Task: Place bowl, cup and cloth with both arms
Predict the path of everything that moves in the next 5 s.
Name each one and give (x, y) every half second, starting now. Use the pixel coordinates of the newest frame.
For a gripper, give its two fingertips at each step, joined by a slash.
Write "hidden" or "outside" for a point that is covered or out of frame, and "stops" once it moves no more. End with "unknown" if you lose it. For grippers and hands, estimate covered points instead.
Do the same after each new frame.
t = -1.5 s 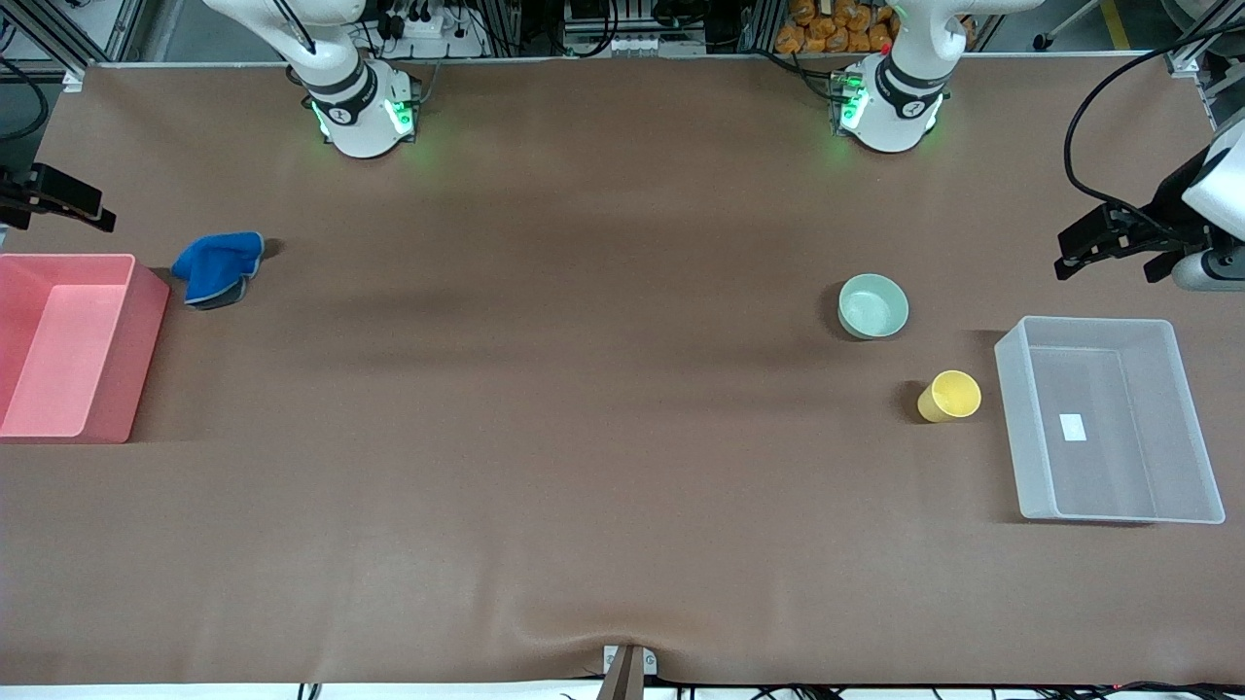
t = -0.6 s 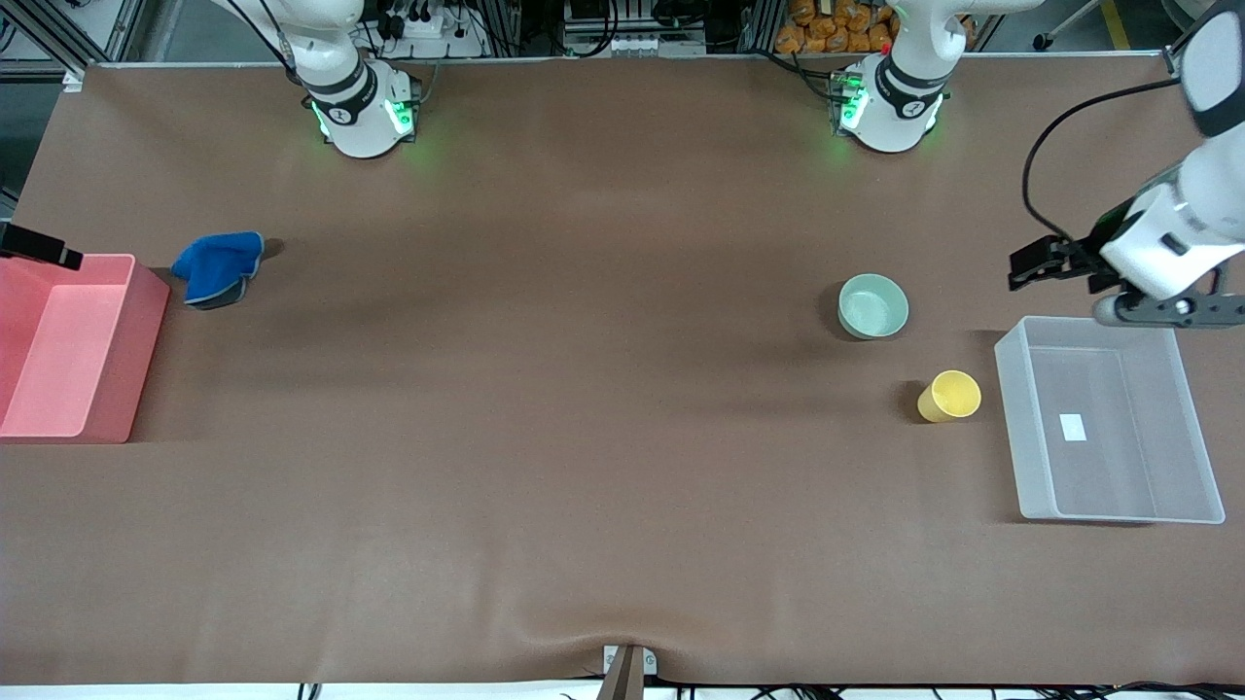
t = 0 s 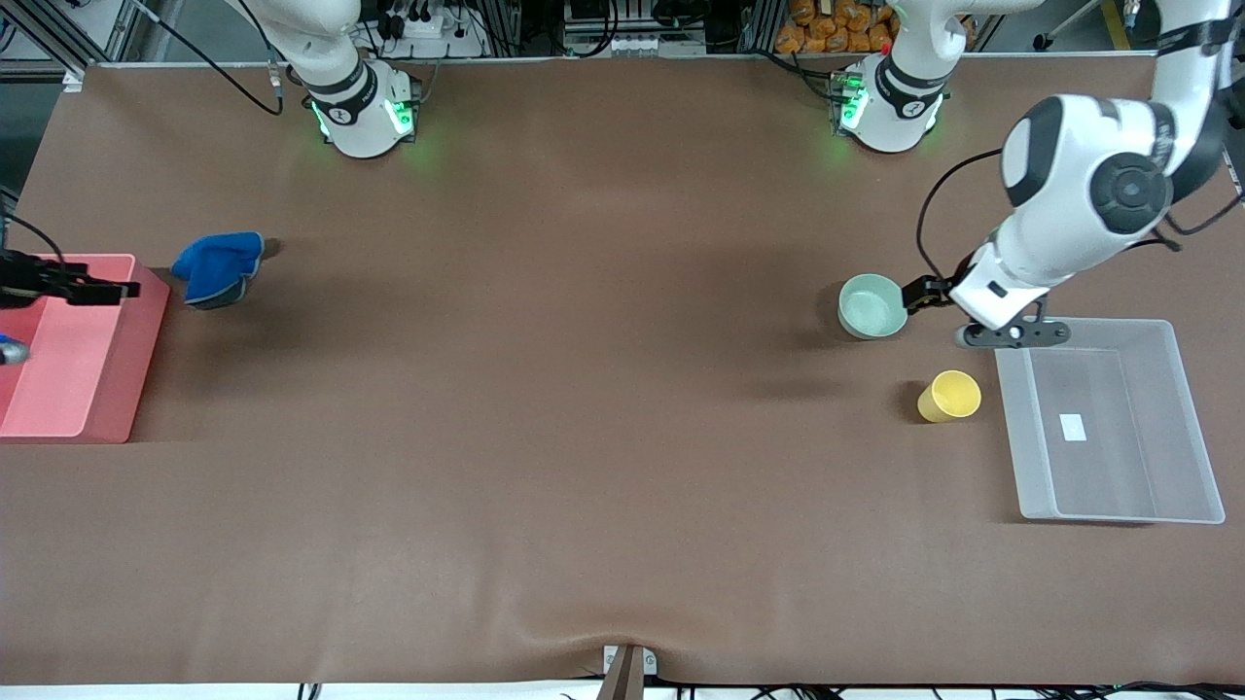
pale green bowl: (871, 305) (871, 305) (871, 305) (872, 306) (875, 313) (948, 324) (1075, 336) (1089, 368) (1077, 378) (1066, 387) (1066, 387)
blue cloth: (218, 268) (218, 268) (218, 268) (218, 268) (218, 268) (219, 268) (221, 269) (212, 267) (180, 250) (146, 235) (92, 230)
robot's left gripper: (911, 309)/(970, 307) (883, 298)/(935, 297) (879, 294)/(926, 293) (881, 306)/(911, 304) (897, 314)/(900, 313) (976, 332)/(977, 332) (1120, 335)/(1122, 335) (1109, 377)/(1111, 377) (1096, 393)/(1098, 392) (1085, 390)/(1092, 390) (1093, 407)/(1138, 409)
robot's right gripper: (89, 271)/(137, 288) (149, 263)/(191, 280) (144, 245)/(181, 266) (162, 242)/(192, 265) (173, 245)/(203, 268) (180, 247)/(209, 270) (194, 252)/(209, 264) (198, 259)/(199, 260) (165, 244)/(166, 245) (117, 221)/(118, 222) (61, 216)/(63, 216)

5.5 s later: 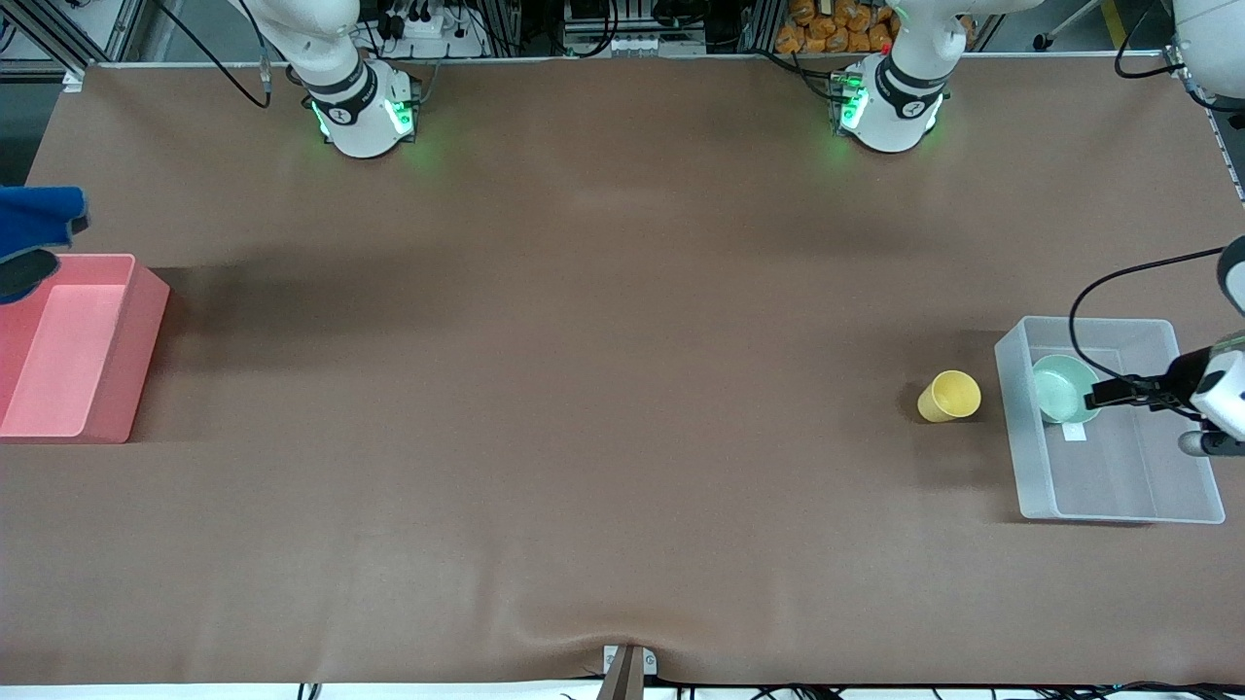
yellow cup: (949, 397) (949, 397) (949, 397) (949, 397) (952, 397) (1007, 396) (1085, 407) (1141, 428) (1135, 448) (1114, 454) (1112, 458)
blue cloth: (25, 235) (14, 272) (2, 309) (0, 363) hidden hidden hidden (23, 371) (64, 376) stops
robot's left gripper: (1091, 403)/(1148, 404) (1006, 411)/(1060, 409) (965, 416)/(1016, 412) (955, 396)/(1005, 393) (969, 395)/(983, 394) (1024, 397)/(1025, 397) (1146, 388)/(1147, 388) (1171, 429)/(1172, 429) (1167, 448)/(1168, 448) (1143, 453)/(1144, 453) (1138, 457)/(1142, 457)
robot's right gripper: outside outside outside outside outside outside outside outside (40, 371)/(42, 369) (24, 369)/(55, 348) outside/(58, 291)

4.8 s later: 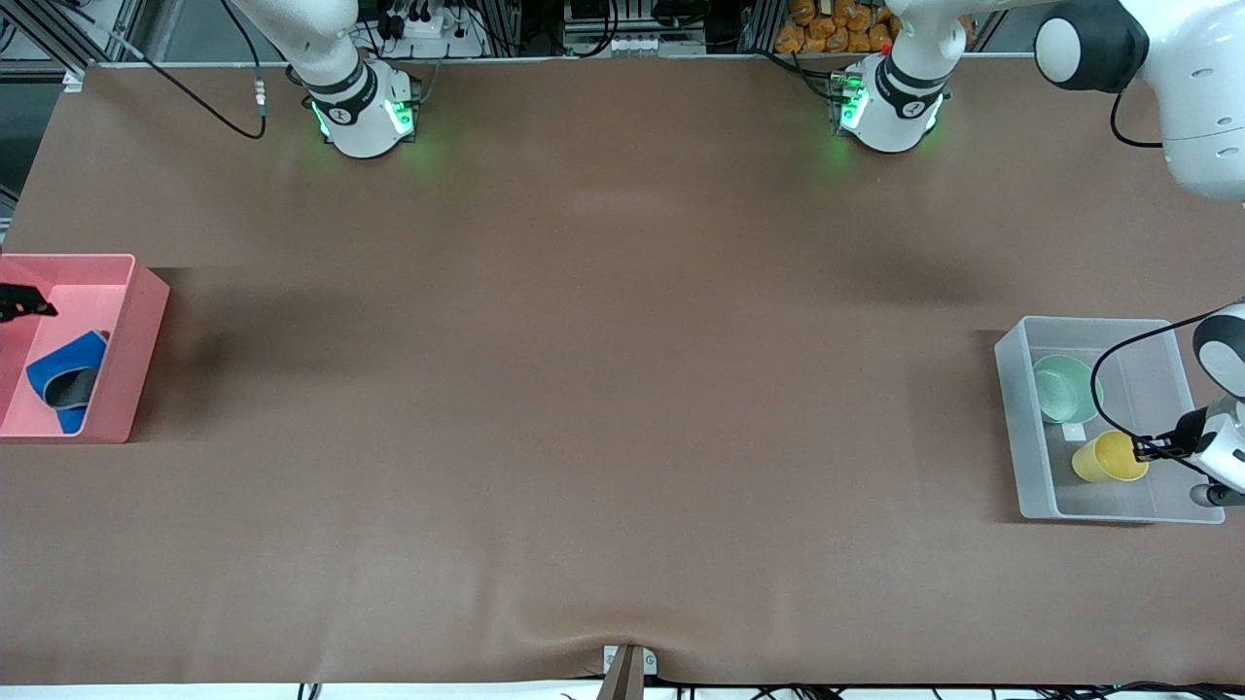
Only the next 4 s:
robot's left gripper: (1139, 456)/(1140, 456) (1128, 460)/(1150, 459) (1140, 449)/(1188, 448) (1153, 400)/(1220, 401) (1093, 354)/(1163, 356) (1026, 280)/(1101, 287) (1021, 239)/(1100, 247) stops
robot's right gripper: outside/(51, 313) (23, 301)/(87, 281) (50, 270)/(127, 259) (73, 232)/(151, 234) (67, 213)/(146, 216) (58, 210)/(137, 210) (50, 202)/(130, 203) stops

